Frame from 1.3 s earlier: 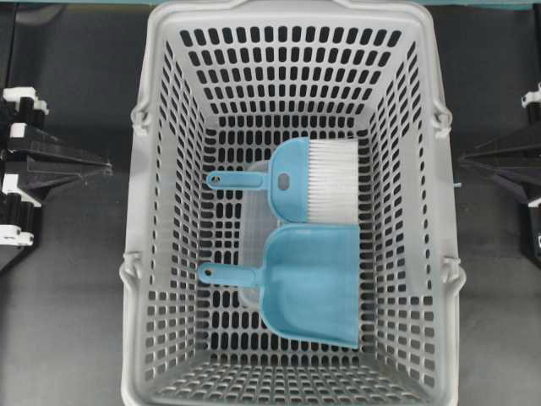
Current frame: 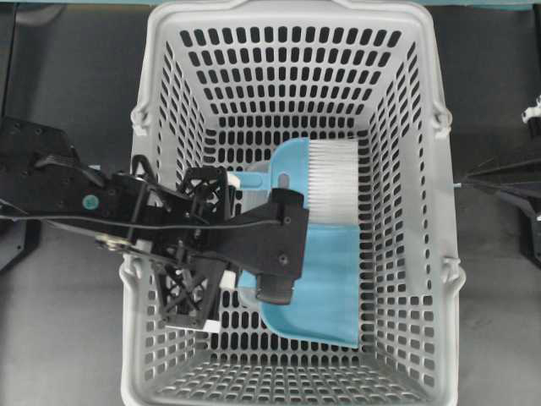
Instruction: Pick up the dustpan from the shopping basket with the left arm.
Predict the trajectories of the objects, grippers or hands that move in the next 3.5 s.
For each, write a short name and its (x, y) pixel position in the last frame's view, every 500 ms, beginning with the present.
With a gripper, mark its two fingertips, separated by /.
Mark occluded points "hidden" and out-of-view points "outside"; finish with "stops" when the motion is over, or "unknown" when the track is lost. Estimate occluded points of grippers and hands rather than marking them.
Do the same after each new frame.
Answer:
blue dustpan: (299, 284) (299, 284) (297, 287) (294, 287) (296, 278) (297, 264) (300, 254) (301, 251)
left gripper: (222, 215)/(212, 276) (230, 239)/(223, 293) (228, 256)/(224, 290) (222, 265)/(220, 281) (206, 255)/(203, 272) (202, 244)/(199, 261) (205, 236)/(202, 253) (206, 233)/(204, 250)
right gripper: (464, 176)/(464, 183) (466, 180)/(466, 187) (467, 188)/(467, 195) (467, 195)/(467, 202) stops

